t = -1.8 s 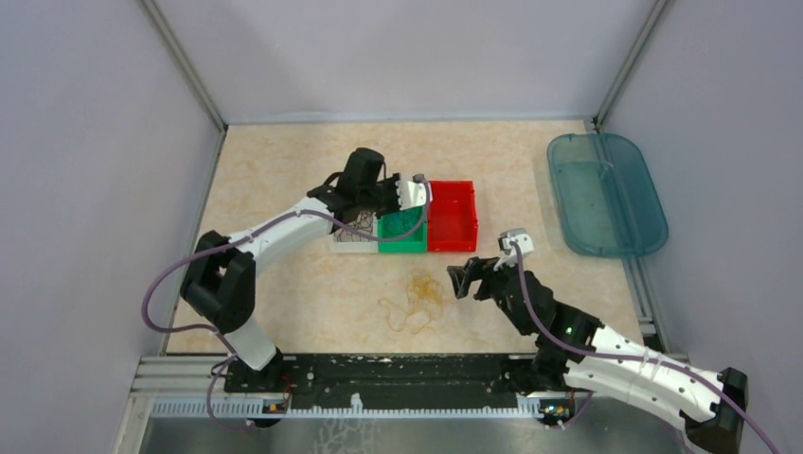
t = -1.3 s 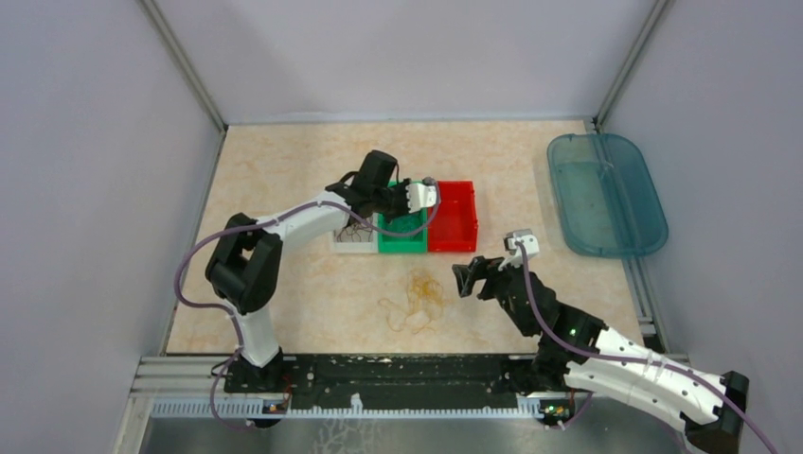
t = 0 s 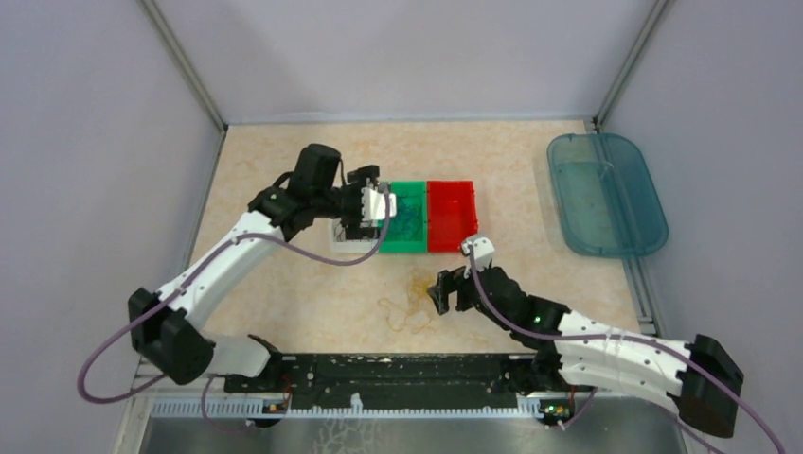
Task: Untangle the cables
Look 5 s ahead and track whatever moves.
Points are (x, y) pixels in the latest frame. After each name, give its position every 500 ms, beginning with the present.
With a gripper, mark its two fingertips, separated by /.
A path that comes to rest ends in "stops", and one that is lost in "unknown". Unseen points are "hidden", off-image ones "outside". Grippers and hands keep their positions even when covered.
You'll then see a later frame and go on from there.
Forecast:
thin yellow cable: (414, 305) (414, 305) (418, 297) (422, 294) (422, 286) (421, 273) (418, 268) (413, 259) (411, 274) (401, 273) (398, 269)
thin yellow cable: (423, 299) (423, 299) (424, 292) (427, 291) (425, 285) (422, 275) (420, 269) (416, 260) (414, 277) (405, 284) (403, 283)
thin yellow cable: (425, 292) (425, 292) (426, 292) (427, 291) (425, 285) (422, 275) (420, 269) (416, 260) (414, 277) (405, 284) (403, 283)
robot's left gripper: (382, 188)/(383, 227) (389, 282)/(378, 311) (400, 299)/(394, 315) (399, 295)/(394, 308) (390, 297)/(390, 297) (395, 270)/(395, 270) (395, 258)/(395, 258) (392, 262)/(392, 262) (390, 260)/(390, 260) (394, 253)/(394, 253) (395, 249)/(395, 249)
robot's right gripper: (428, 289)/(457, 275) (422, 289)/(448, 278) (434, 269)/(460, 262) (436, 272)/(462, 264) (440, 271)/(466, 263) (430, 273)/(457, 260) (410, 277)/(434, 249) (402, 266)/(424, 234) (397, 289)/(407, 249) (394, 302)/(396, 266) (384, 294)/(382, 280)

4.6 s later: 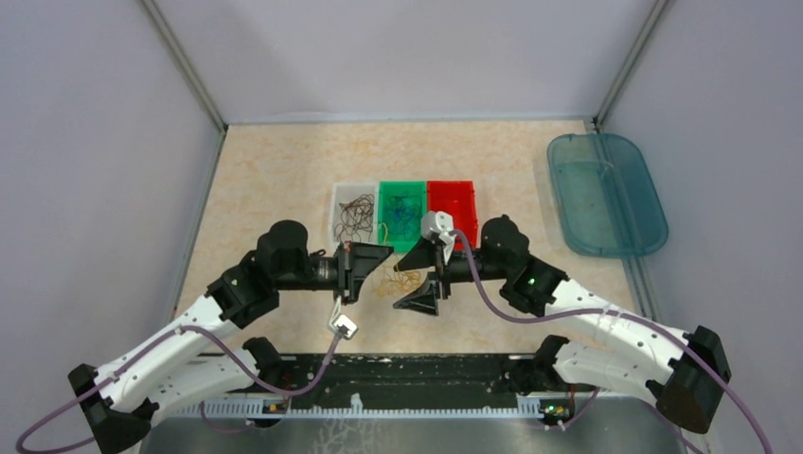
thin yellow cable: (397, 272) (398, 268) (401, 263) (403, 260) (404, 251) (404, 208) (404, 143) (400, 93) (400, 174) (410, 254) (428, 234)
thin yellow cable: (400, 283) (404, 283) (408, 284) (408, 294) (404, 304) (410, 309) (423, 315) (434, 319) (438, 324) stops
thin yellow cable: (400, 283) (404, 283) (408, 284) (408, 296) (404, 307) (410, 311) (423, 316) (434, 319) (436, 324) stops
robot's left gripper: (394, 252)/(394, 252) (395, 247)/(395, 247) (396, 243)/(396, 243) (406, 233)/(406, 233) (409, 214)/(409, 214) (408, 186)/(408, 186) (378, 105)/(378, 105) (357, 18)/(357, 18) (400, 168)/(400, 168) (397, 224)/(397, 224) (413, 170)/(413, 170)
robot's right gripper: (393, 303)/(393, 268) (385, 295)/(383, 284) (395, 302)/(393, 287) (388, 296)/(386, 288) (387, 296)/(387, 291) (382, 298)/(384, 292) (400, 304)/(405, 298) (413, 309)/(420, 303) (401, 293)/(421, 270) (417, 283)/(440, 263) (426, 299)/(448, 279)

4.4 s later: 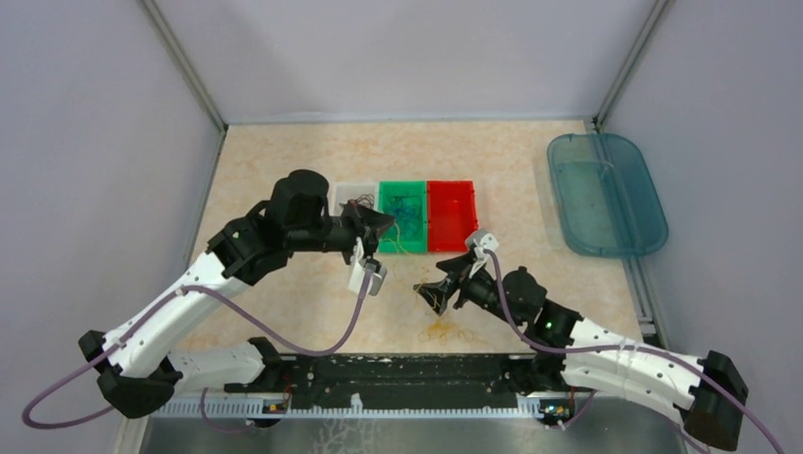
thin yellow cable: (408, 257) (426, 237) (444, 216) (457, 205) (456, 207) (452, 211) (455, 214) (461, 216) (465, 218) (456, 214) (451, 214)
robot's left gripper: (395, 222)/(395, 222) (410, 180)/(410, 180) (429, 151)/(429, 151) (442, 151)/(442, 151) (426, 162)/(426, 162) (420, 170)/(420, 170) (454, 173)/(454, 173) (471, 184)/(471, 184) (478, 180)/(478, 180) (438, 186)/(436, 190) (462, 164)/(452, 199)
robot's right gripper: (414, 285)/(436, 263) (424, 295)/(447, 275) (433, 300)/(454, 283) (444, 293)/(463, 280) (445, 295)/(464, 282) (445, 294)/(464, 282) (447, 290)/(468, 280) stops

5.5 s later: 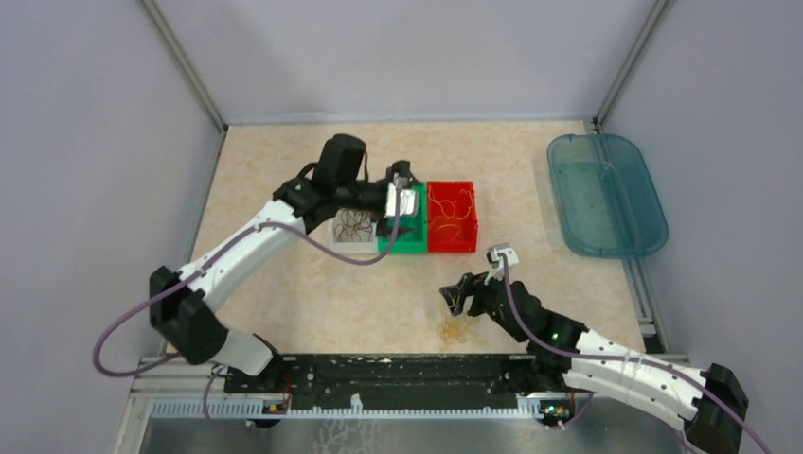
thin yellow cable: (453, 329) (427, 288) (421, 287) (425, 288) (400, 304) (402, 298) (406, 292) (407, 290) (408, 292) (405, 287) (399, 275)
thin yellow cable: (453, 331) (427, 289) (421, 290) (429, 292) (404, 309) (407, 302) (411, 297) (412, 296) (412, 297) (410, 295) (405, 292)
robot's left gripper: (423, 188)/(418, 229) (410, 249)/(411, 285) (417, 253)/(418, 273) (408, 269)/(408, 269) (395, 281)/(395, 281) (396, 276)/(396, 276) (396, 273)/(396, 273) (397, 265)/(397, 265) stops
robot's right gripper: (441, 288)/(464, 281) (417, 247)/(442, 242) (404, 232)/(426, 227) (423, 221)/(452, 219) (452, 205)/(464, 207) (457, 212)/(460, 213) (449, 221)/(449, 221) (439, 194)/(457, 194) (427, 207)/(455, 191) (405, 294)/(404, 263) (378, 292)/(376, 281)

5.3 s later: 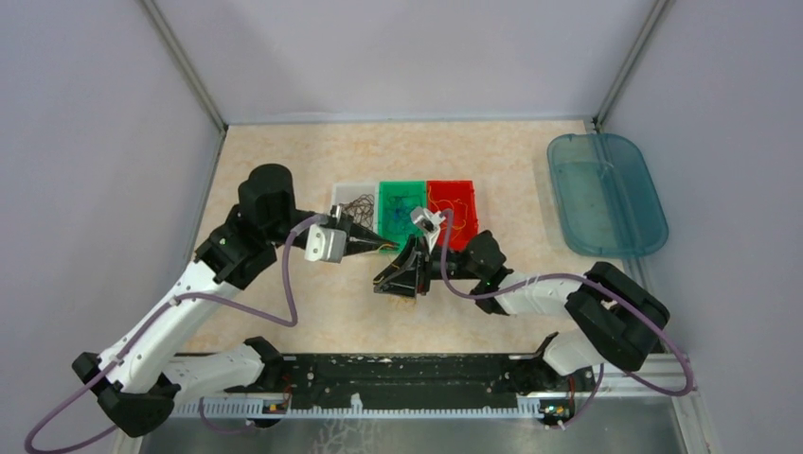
thin yellow cable: (397, 270) (395, 256) (387, 229) (325, 172) (348, 248) (345, 229) (347, 229) (340, 226) (334, 227) (339, 205) (345, 187)
thin yellow cable: (401, 291) (401, 285) (408, 298) (345, 204) (375, 312) (363, 267) (375, 265) (360, 259) (346, 269) (354, 245) (363, 225)
robot's left gripper: (399, 248)/(399, 248) (394, 219)/(394, 219) (378, 165)/(378, 165) (312, 111)/(312, 111) (334, 158)/(334, 158) (339, 162)/(339, 162) (339, 159)/(339, 159) (336, 155)/(336, 155) (336, 149)/(336, 149) (356, 141)/(356, 141) (348, 125)/(348, 125)
robot's right gripper: (373, 288)/(372, 281) (380, 295)/(382, 288) (388, 308)/(394, 299) (405, 319)/(414, 310) (380, 269)/(389, 251) (369, 291)/(374, 277) (369, 274)/(376, 263) (368, 255)/(386, 237) (355, 266)/(376, 232) (351, 266)/(372, 228) (342, 239)/(371, 201)

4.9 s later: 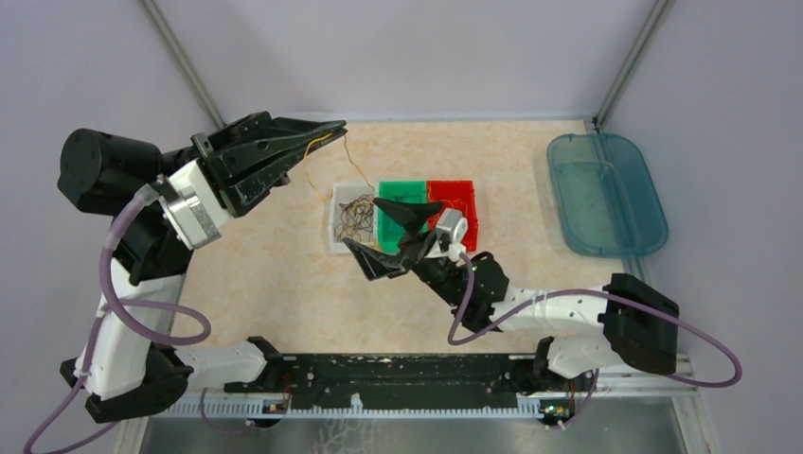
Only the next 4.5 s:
thin yellow cable: (344, 188) (347, 189) (346, 189) (342, 184) (313, 177) (356, 178) (394, 190) (428, 204) (446, 203) (453, 207)
thin yellow cable: (361, 226) (368, 245) (370, 266) (377, 289) (397, 306) (404, 304) (403, 314) (401, 326) stops
robot's left gripper: (344, 127)/(344, 127) (354, 125)/(354, 125) (350, 117)/(350, 117) (341, 100)/(341, 100) (283, 61)/(283, 61) (285, 26)/(285, 26) (400, 130)/(400, 130) (430, 129)/(430, 129) (459, 122)/(459, 122) (461, 109)/(461, 109)
robot's right gripper: (344, 237)/(373, 199) (339, 247)/(353, 224) (342, 269)/(345, 261) (361, 299)/(364, 290) (382, 313)/(386, 306) (392, 317)/(398, 308) (394, 314)/(414, 284) (413, 269)/(440, 248) (433, 237)/(463, 224) (444, 243)/(473, 239)

